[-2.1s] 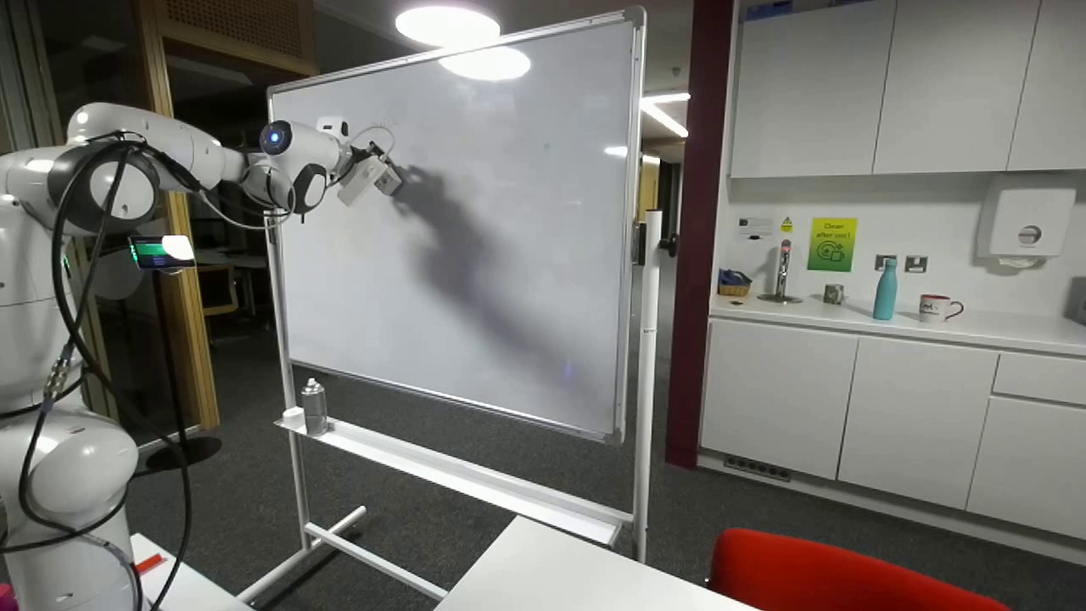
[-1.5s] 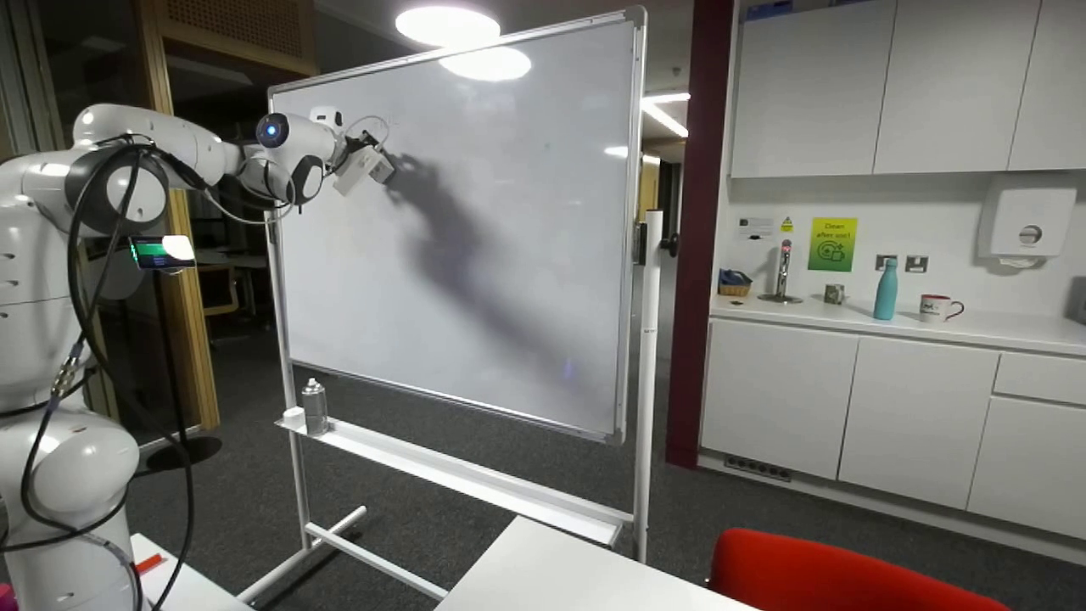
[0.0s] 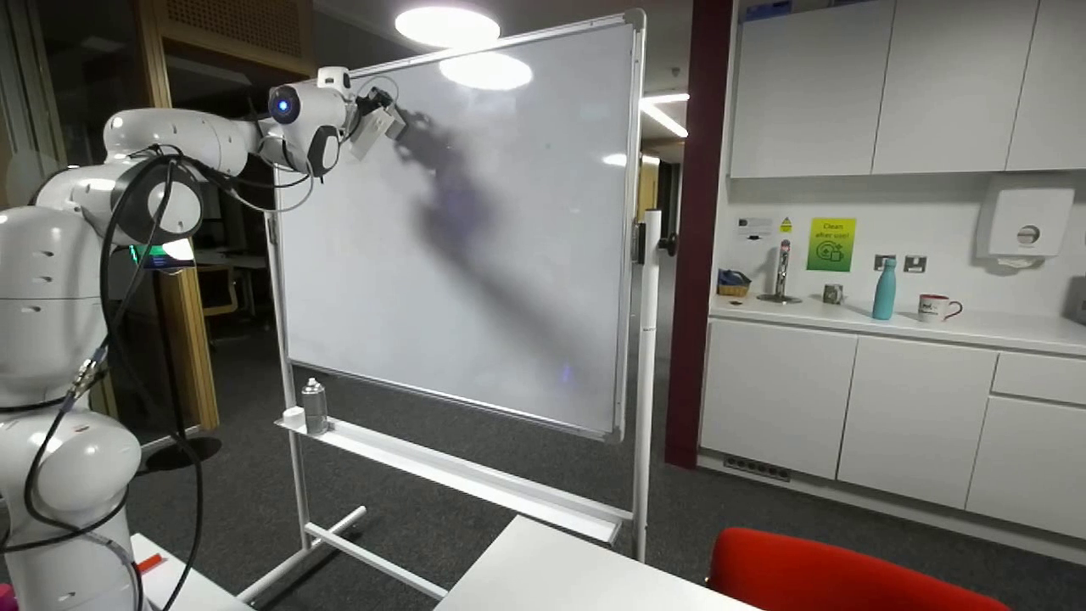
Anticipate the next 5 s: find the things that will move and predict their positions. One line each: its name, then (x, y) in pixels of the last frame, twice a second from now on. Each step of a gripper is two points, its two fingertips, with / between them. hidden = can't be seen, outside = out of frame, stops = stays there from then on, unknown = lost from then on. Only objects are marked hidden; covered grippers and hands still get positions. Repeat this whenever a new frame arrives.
grey whiteboard eraser: (389, 119) (362, 147) (349, 157) (350, 131) (353, 120) (351, 131) (345, 149) (351, 149) (361, 144) (384, 131) (386, 131)
gripper: (392, 107)/(381, 123) (362, 138)/(351, 153) (350, 150)/(339, 165) (348, 119)/(339, 135) (357, 104)/(348, 121) (351, 122)/(343, 139) (344, 141)/(335, 157) (350, 140)/(340, 155) (364, 138)/(352, 152) (390, 125)/(377, 136) (396, 124)/(382, 134)

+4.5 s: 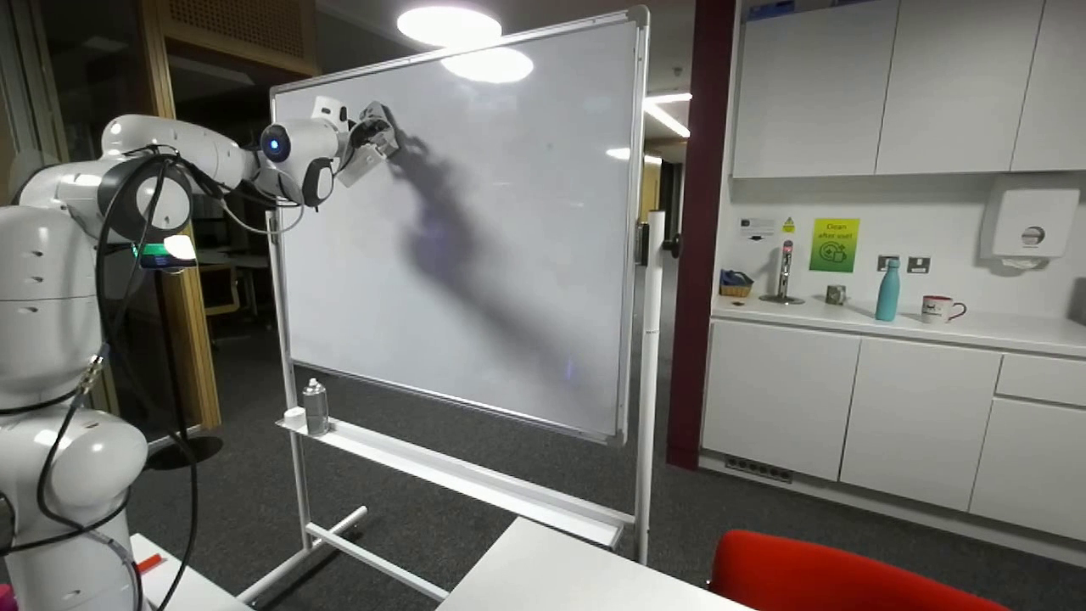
grey whiteboard eraser: (383, 131) (386, 131) (389, 131) (378, 146) (367, 162) (367, 166) (373, 161) (382, 152) (391, 144) (402, 133) (415, 119)
gripper: (388, 126)/(375, 137) (396, 124)/(382, 134) (394, 128)/(379, 138) (381, 141)/(368, 152) (368, 161)/(354, 172) (369, 161)/(355, 172) (375, 158)/(360, 167) (399, 140)/(383, 147) (399, 138)/(383, 145) (402, 134)/(386, 141) (429, 113)/(413, 120)

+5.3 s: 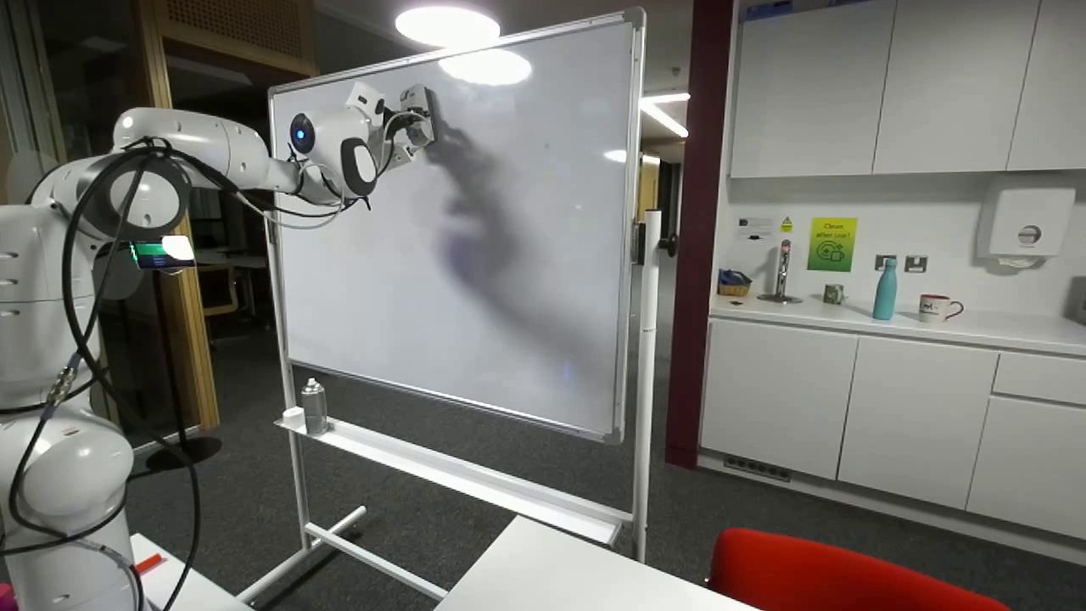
grey whiteboard eraser: (419, 115) (384, 133) (343, 168) (328, 192) (326, 212) (343, 225) (345, 268) (346, 312) (346, 354) (346, 374) (346, 395)
gripper: (426, 114)/(411, 122) (387, 128)/(373, 139) (345, 163)/(333, 176) (332, 185)/(320, 198) (330, 205)/(317, 217) (351, 218)/(337, 228) (360, 271)/(345, 277) (347, 333)/(331, 336) (354, 357)/(341, 352) (354, 392)/(341, 386) (354, 396)/(339, 391)

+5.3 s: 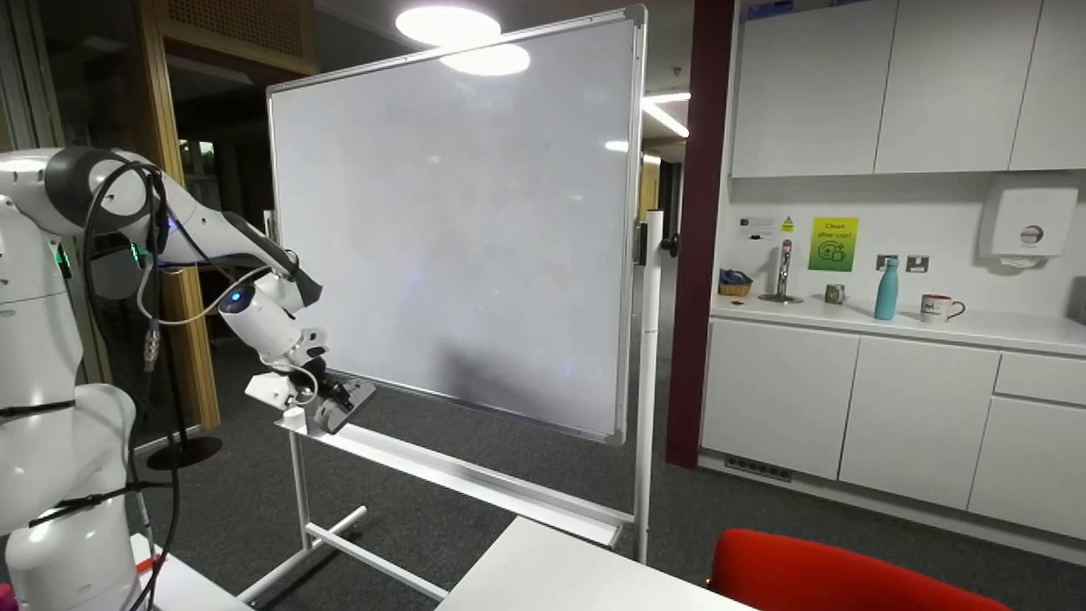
grey whiteboard eraser: (346, 406) (356, 464) (353, 514) (347, 530) (361, 504) (378, 475) (385, 462) stops
gripper: (351, 410)/(337, 405) (356, 475)/(344, 467) (357, 521)/(344, 511) (347, 543)/(334, 532) (375, 497)/(361, 489) (389, 469)/(376, 461) stops

